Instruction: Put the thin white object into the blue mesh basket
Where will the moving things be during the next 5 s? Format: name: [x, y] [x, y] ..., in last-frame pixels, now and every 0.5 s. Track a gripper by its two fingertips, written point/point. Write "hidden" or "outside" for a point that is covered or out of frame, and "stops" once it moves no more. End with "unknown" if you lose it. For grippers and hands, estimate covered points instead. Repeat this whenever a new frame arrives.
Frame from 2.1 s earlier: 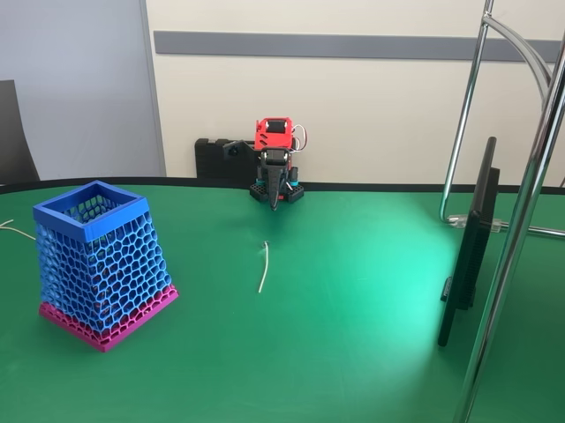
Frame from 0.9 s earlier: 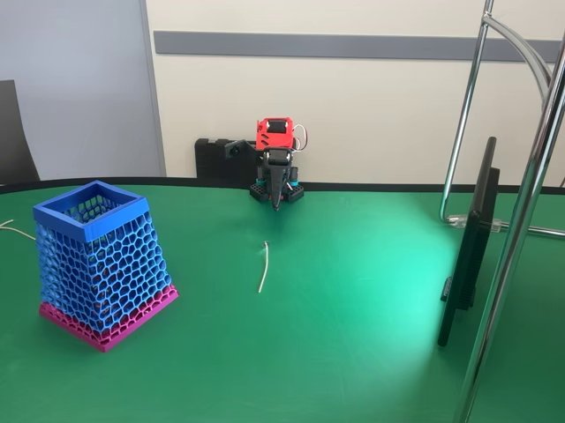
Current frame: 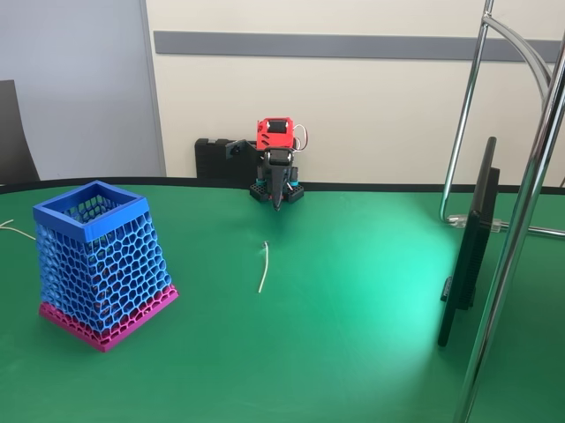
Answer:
gripper: [277, 212]/[277, 212] [279, 210]/[279, 210] [283, 202]/[283, 202] [288, 210]/[288, 210] [282, 224]/[282, 224] [279, 227]/[279, 227] [273, 234]/[273, 234] [269, 241]/[279, 242] stops

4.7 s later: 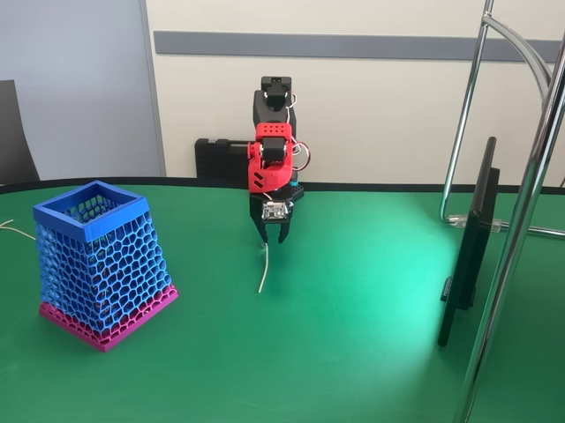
thin white cable tie: [266, 266] [266, 266] [266, 266] [266, 266] [266, 266] [266, 266] [266, 266] [267, 264] [266, 264] [259, 255] [223, 217]
gripper: [268, 243]/[281, 243] [266, 245]/[278, 246] [265, 248]/[277, 248] [265, 251]/[274, 251] [264, 252]/[269, 252] [266, 253]/[269, 253] [267, 252]/[278, 252] [271, 247]/[275, 247] [271, 246]/[272, 246] [268, 248]/[270, 248] [243, 227]/[245, 227]

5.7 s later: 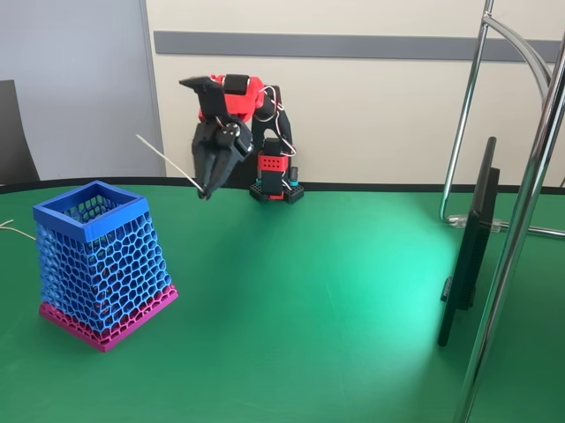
thin white cable tie: [172, 164] [137, 145] [102, 125] [75, 109] [58, 110] hidden hidden hidden hidden hidden hidden
gripper: [203, 200]/[204, 200] [146, 172]/[147, 172] [105, 164]/[108, 164] [76, 151]/[94, 154] [62, 168]/[77, 172] [70, 184]/[84, 185] [86, 167]/[97, 160] [139, 147]/[143, 145] [203, 155]/[203, 155] [259, 191]/[259, 191] [276, 215]/[276, 215]

